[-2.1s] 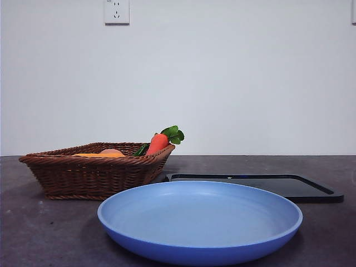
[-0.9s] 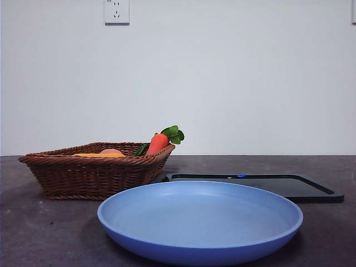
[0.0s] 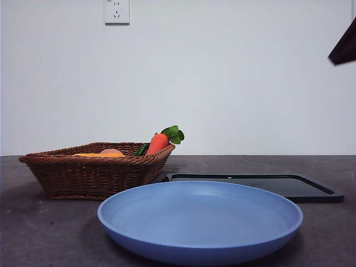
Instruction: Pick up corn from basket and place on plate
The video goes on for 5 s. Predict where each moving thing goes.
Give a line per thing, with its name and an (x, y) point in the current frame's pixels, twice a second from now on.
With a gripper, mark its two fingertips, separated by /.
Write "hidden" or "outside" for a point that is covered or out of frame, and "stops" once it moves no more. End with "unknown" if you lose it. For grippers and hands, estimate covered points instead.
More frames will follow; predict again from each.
blue plate: (200, 222) (200, 222) (200, 222) (200, 222) (202, 223) (204, 225) (217, 205) (242, 141) (250, 94) (250, 91) (249, 103)
orange corn cob: (98, 164) (98, 164) (98, 164) (98, 164) (98, 164) (98, 164) (98, 164) (98, 164) (98, 164) (98, 163) (101, 154)
left gripper: outside (2, 63)/(4, 60) (16, 50)/(18, 47) (16, 50)/(18, 47) (17, 49)/(19, 46) (18, 49)/(21, 45) (31, 68)/(43, 62) (59, 108)/(94, 97) (83, 150)/(114, 148) (81, 169)/(111, 169) (83, 162)/(112, 164)
right gripper: (329, 58)/(334, 64) (315, 78)/(327, 88) (279, 93)/(306, 112) (269, 177)/(295, 188) (269, 200)/(289, 206) (270, 206)/(283, 208) (281, 185)/(290, 186) (302, 127)/(309, 129) (307, 89)/(313, 92) (306, 87)/(311, 90) (305, 98)/(311, 101)

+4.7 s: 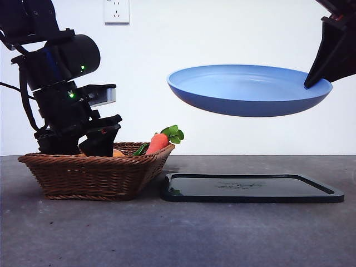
blue plate: (250, 91) (249, 113) (244, 141) (240, 163) (240, 163) (242, 141) (242, 150) (240, 175) stops
orange corn cob: (98, 162) (105, 147) (166, 132) (213, 128) (212, 146) (218, 128) (224, 140) (225, 167) stops
left gripper: (80, 172)/(108, 172) (87, 153)/(116, 156) (148, 138)/(178, 138) (194, 135)/(227, 131) (189, 151)/(226, 145) (194, 105)/(228, 88) (197, 54)/(225, 26) (194, 32)/(221, 1) (187, 36)/(214, 6) (173, 42)/(195, 19) (177, 37)/(182, 34)
right gripper: (306, 87)/(311, 90) (304, 109)/(310, 111) (300, 138)/(306, 140) (297, 160)/(302, 162) (296, 160)/(302, 162) (295, 138)/(300, 140) (290, 150)/(295, 152) (286, 167)/(296, 172) (288, 119)/(306, 131) (297, 60)/(315, 73) (306, 87)/(313, 91)

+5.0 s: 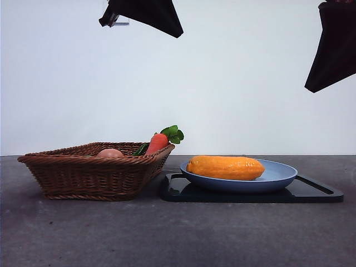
left gripper: (177, 37)/(182, 33) (176, 26)/(180, 22) outside outside outside outside outside outside outside outside outside

